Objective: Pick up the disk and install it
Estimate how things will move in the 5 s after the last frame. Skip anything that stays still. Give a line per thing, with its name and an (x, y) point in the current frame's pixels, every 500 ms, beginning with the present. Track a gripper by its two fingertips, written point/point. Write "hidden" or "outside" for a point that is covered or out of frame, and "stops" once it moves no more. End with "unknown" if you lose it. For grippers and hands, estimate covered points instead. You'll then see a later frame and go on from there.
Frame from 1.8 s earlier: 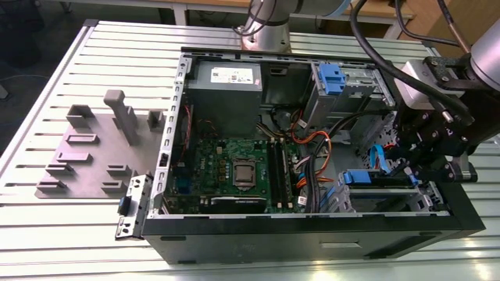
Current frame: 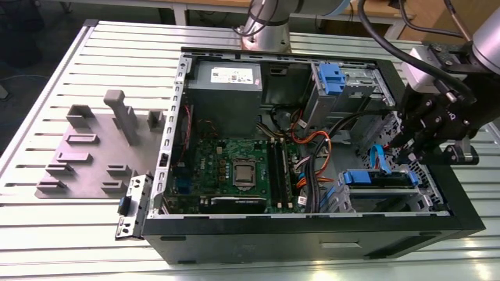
gripper: (398, 147)/(404, 161) (404, 147)/(411, 161) (406, 146)/(413, 161) (406, 146)/(412, 160) (406, 148)/(411, 158) (408, 151)/(409, 155) (408, 151)/(409, 155) (405, 151)/(407, 155) (402, 152)/(403, 156) stops

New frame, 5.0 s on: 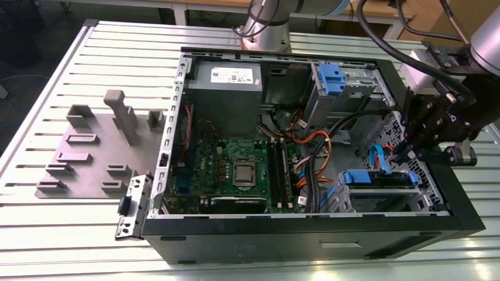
gripper: (402, 156)/(404, 159) (403, 156)/(405, 160) (405, 160)/(407, 164) (406, 163)/(408, 167) (407, 165)/(409, 168) (408, 167)/(410, 171) (408, 168)/(410, 172) (408, 169)/(410, 173) (408, 169)/(410, 173) (407, 167)/(411, 175) (405, 167)/(411, 179)

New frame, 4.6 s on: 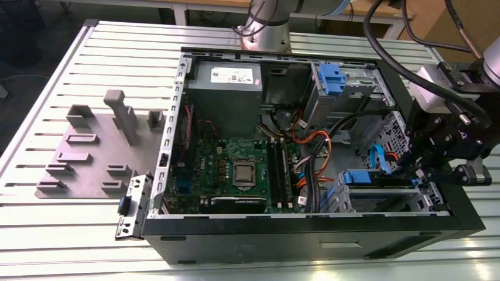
gripper: (406, 166)/(411, 176) (405, 167)/(411, 179) (405, 167)/(410, 179) (403, 164)/(409, 176) (402, 163)/(408, 175) (402, 163)/(408, 174) (404, 167)/(406, 170) stops

